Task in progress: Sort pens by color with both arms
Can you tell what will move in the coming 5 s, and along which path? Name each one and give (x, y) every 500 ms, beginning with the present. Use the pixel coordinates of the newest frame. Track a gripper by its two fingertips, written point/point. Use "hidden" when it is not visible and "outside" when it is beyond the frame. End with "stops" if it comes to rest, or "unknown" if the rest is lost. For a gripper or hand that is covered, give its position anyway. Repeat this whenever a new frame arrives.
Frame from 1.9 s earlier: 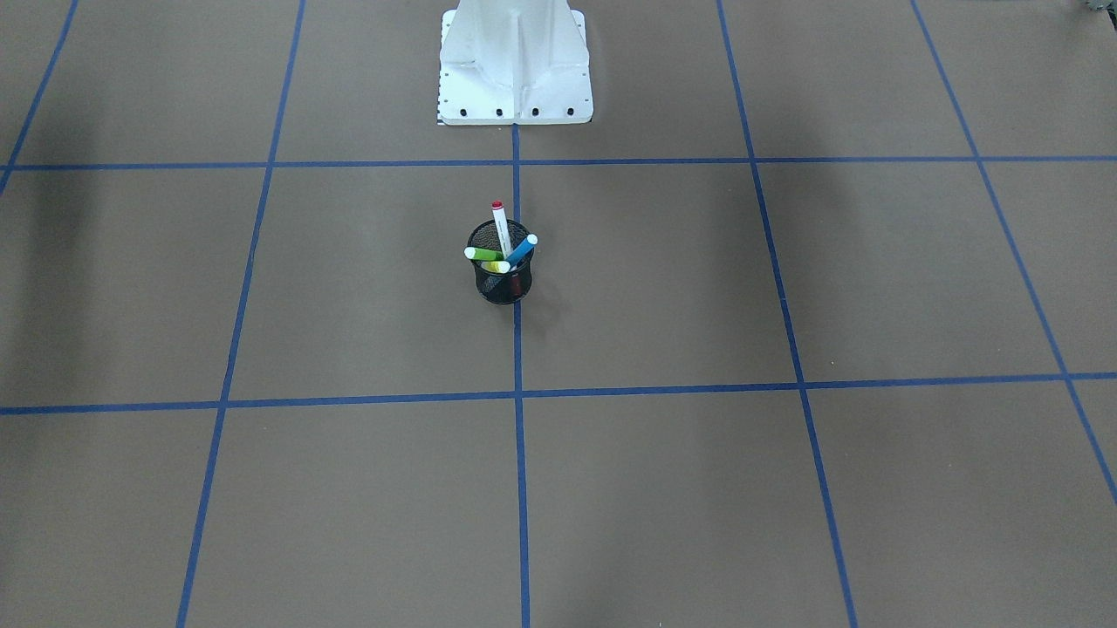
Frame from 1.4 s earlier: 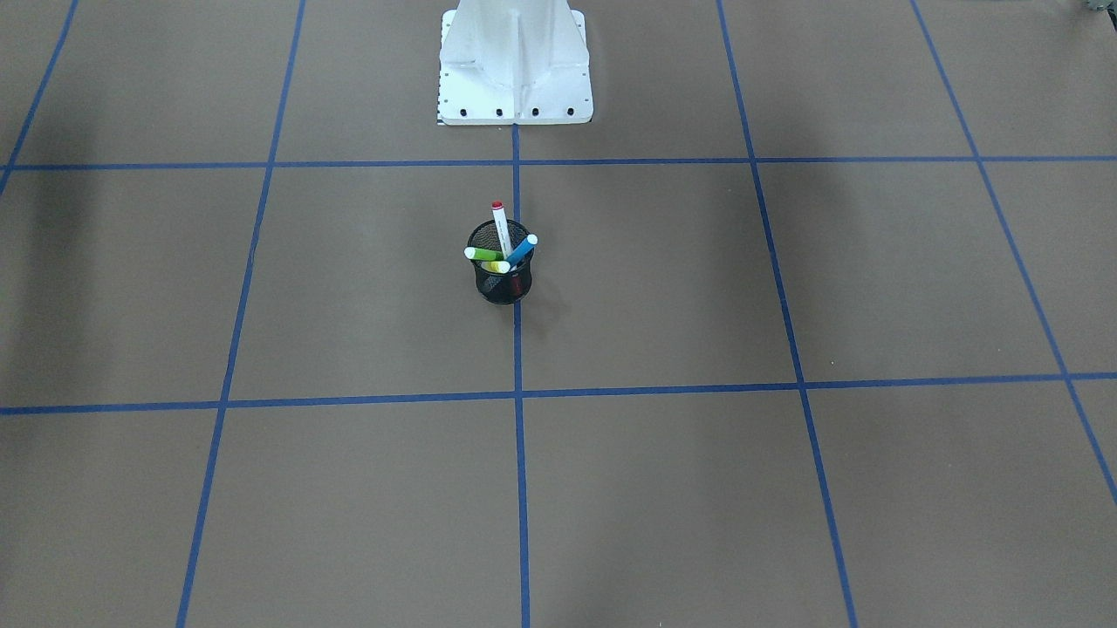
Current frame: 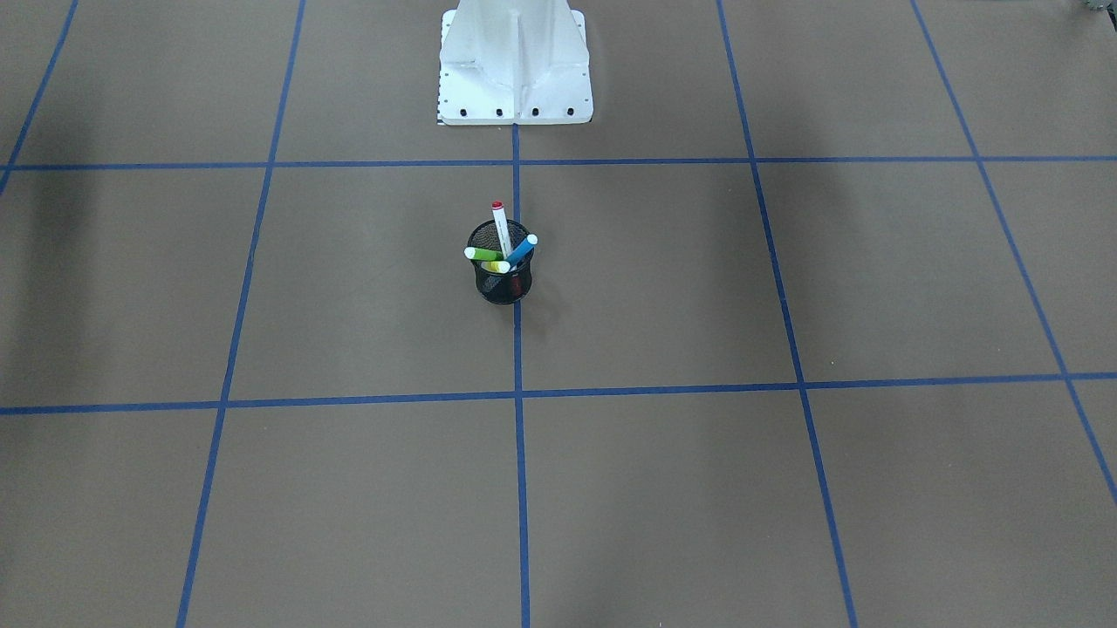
robot's right gripper: outside outside outside (122, 241)/(56, 257) (342, 225)/(277, 234) (464, 211)/(409, 215) (531, 210)/(463, 209) (567, 224)/(501, 220) (565, 231)/(510, 227) (542, 235)/(518, 232) (549, 236)/(528, 233)

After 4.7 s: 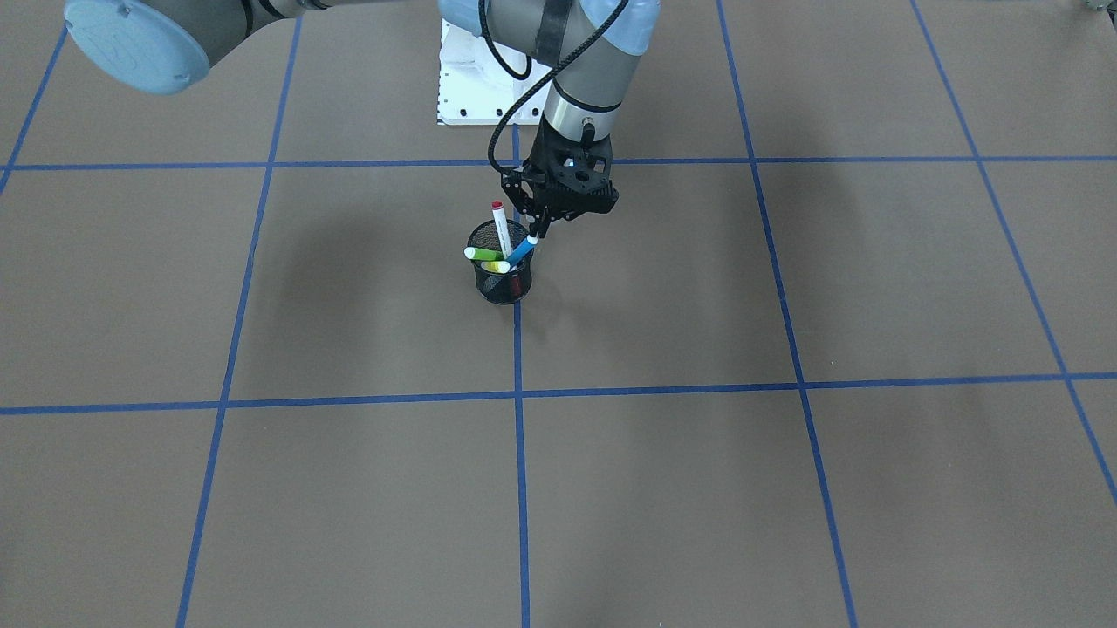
blue pen: (510, 263) (510, 263) (510, 263) (509, 261) (508, 254) (508, 233) (475, 299) (432, 391) (401, 455) (400, 448) (398, 441)
robot's right gripper: (540, 235)/(533, 234) (556, 237)/(517, 230) (559, 246)/(504, 235) (530, 248)/(518, 245) (528, 233)/(516, 231) (532, 202)/(519, 200) (536, 213)/(520, 211) (449, 339)/(431, 338) (407, 427)/(391, 427) (400, 420)/(385, 420) (403, 405)/(389, 406)

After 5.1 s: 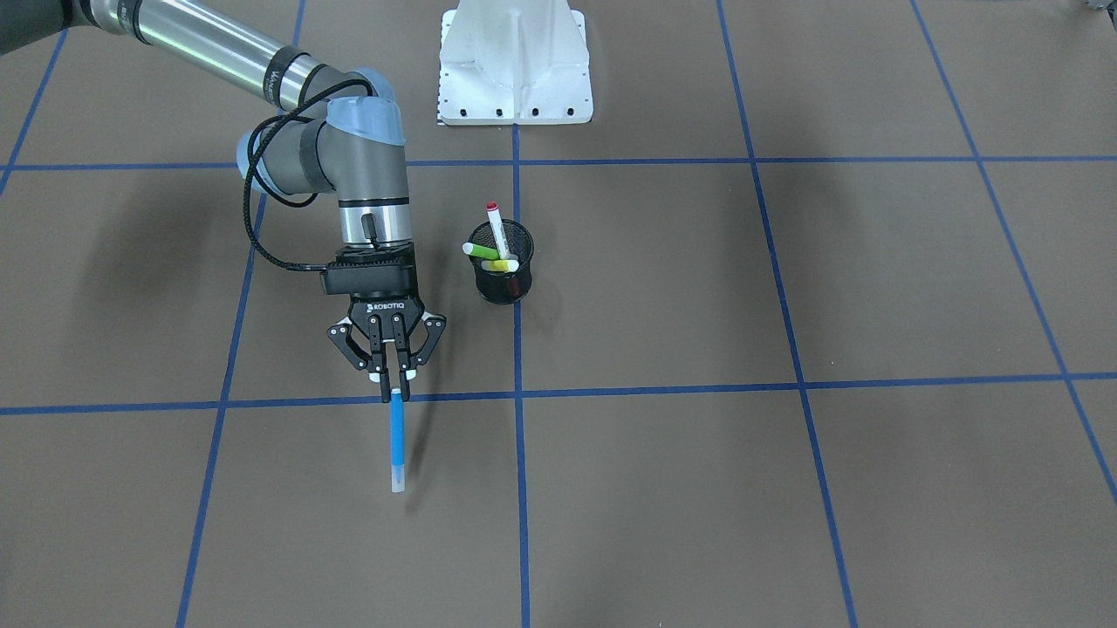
robot's left gripper: outside outside outside outside/(1088, 231) (985, 257)/(921, 255) (791, 238)/(726, 245) (637, 197)/(574, 206) (549, 207)/(485, 221) (526, 214)/(464, 229) stops
robot's right gripper: (403, 403)/(389, 404) (403, 398)/(390, 399) (414, 391)/(375, 394) (407, 356)/(335, 366) (292, 369)/(217, 379) (151, 372)/(75, 381) (111, 366)/(34, 374) (107, 368)/(30, 375) stops

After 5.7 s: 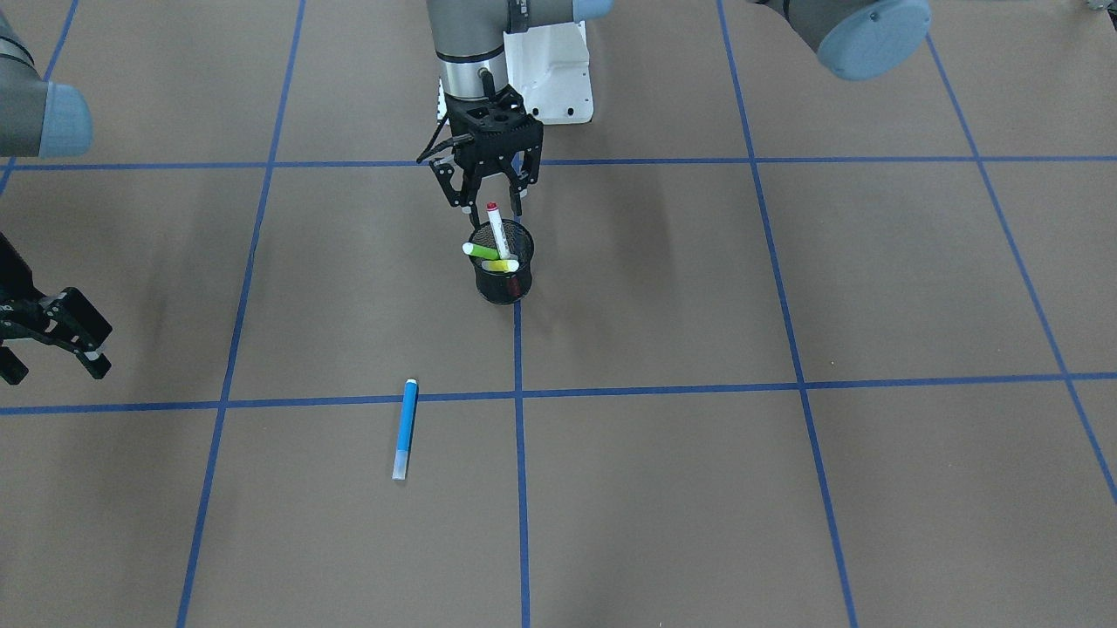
white marker with red cap: (504, 248) (504, 248) (507, 237) (513, 206) (514, 212) (506, 270) (496, 342) (483, 428) (474, 463) (471, 459) (469, 455)
robot's left gripper: (514, 213)/(476, 224) (512, 211)/(477, 222) (501, 215)/(488, 219) (507, 189)/(495, 192) (518, 152)/(506, 155) (526, 192)/(512, 195) (496, 332)/(482, 333) (491, 418)/(477, 419) (478, 426)/(465, 427) (476, 422)/(463, 423) (498, 411)/(440, 416)

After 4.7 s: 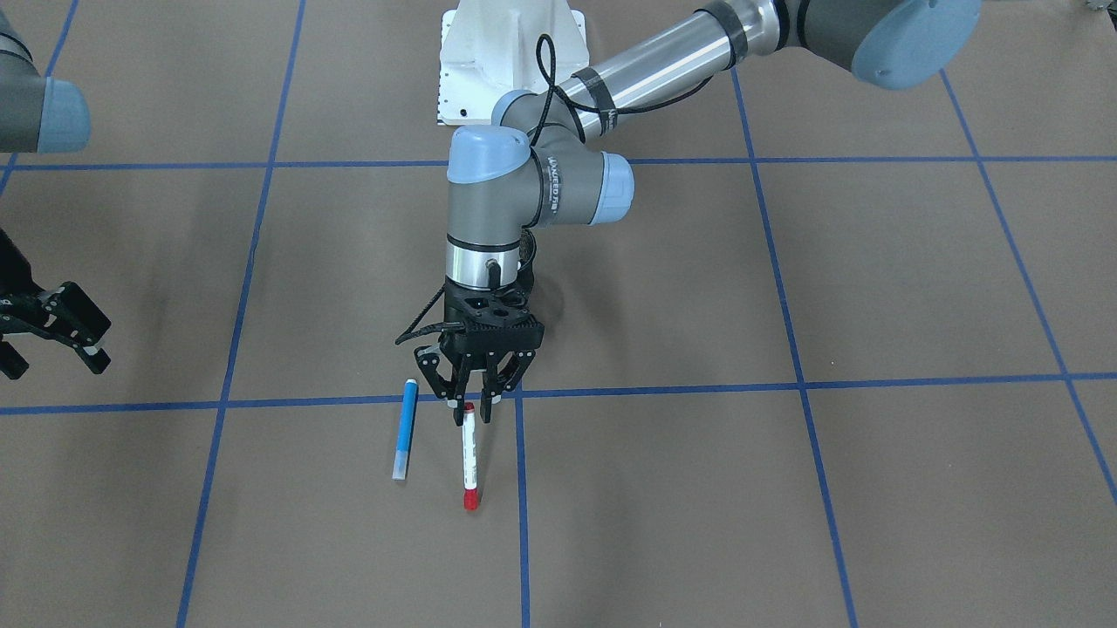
robot's left gripper: (479, 420)/(461, 422) (500, 405)/(429, 410) (532, 374)/(459, 374) (669, 347)/(598, 344) (777, 358)/(707, 356) (835, 361)/(766, 358) (846, 357)/(779, 355) (848, 351)/(782, 349) stops
robot's right gripper: (102, 370)/(27, 374) (104, 370)/(28, 375) (160, 372)/(90, 375) (333, 333)/(277, 332) (404, 295)/(351, 291) (456, 278)/(404, 275) (471, 273)/(422, 267) (479, 257)/(437, 250) (483, 253)/(447, 247) (486, 252)/(454, 247) (486, 251)/(464, 248)

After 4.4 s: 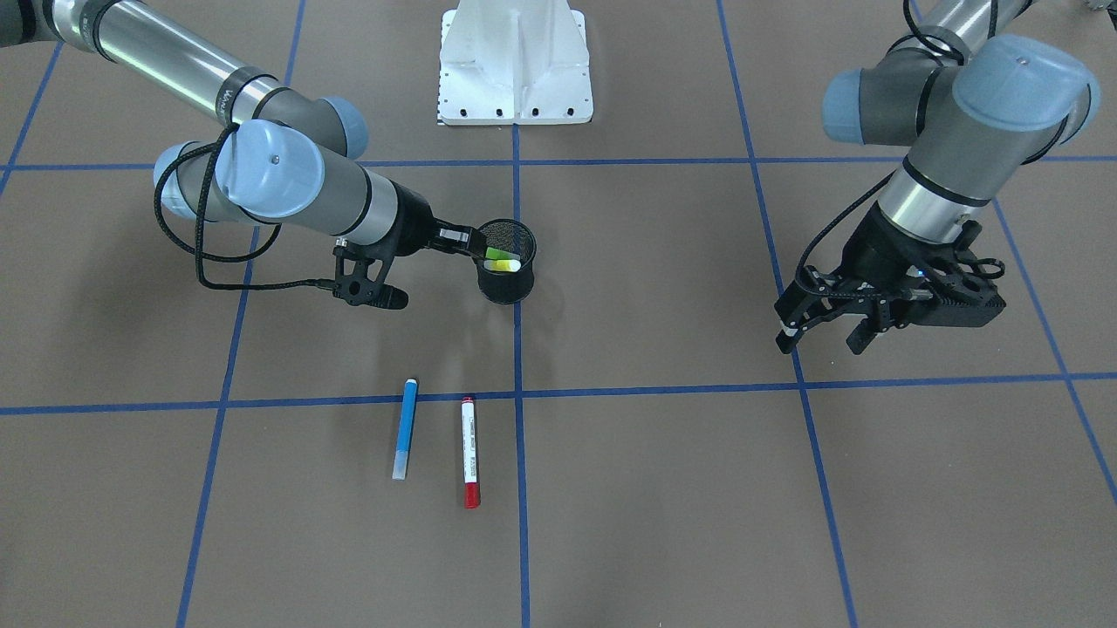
green pen: (496, 256) (494, 252) (492, 248) (491, 244) (499, 275) (509, 306) (518, 338) (523, 373) (529, 408) (538, 427) (546, 445)
robot's left gripper: (848, 351)/(783, 349) (849, 349)/(784, 347) (851, 349)/(786, 347) (850, 348)/(785, 347) (848, 347)/(783, 346) (850, 345)/(785, 344) (857, 336)/(793, 335) (861, 332)/(797, 330) (865, 320)/(801, 317) stops
robot's right gripper: (485, 253)/(453, 248) (488, 251)/(462, 247) (481, 251)/(471, 249) (465, 240)/(455, 239) (416, 229)/(406, 228) (433, 267)/(421, 269) (502, 301)/(488, 305) (548, 339)/(534, 340) (538, 367)/(524, 367) (553, 400)/(539, 399) (554, 406)/(541, 406)

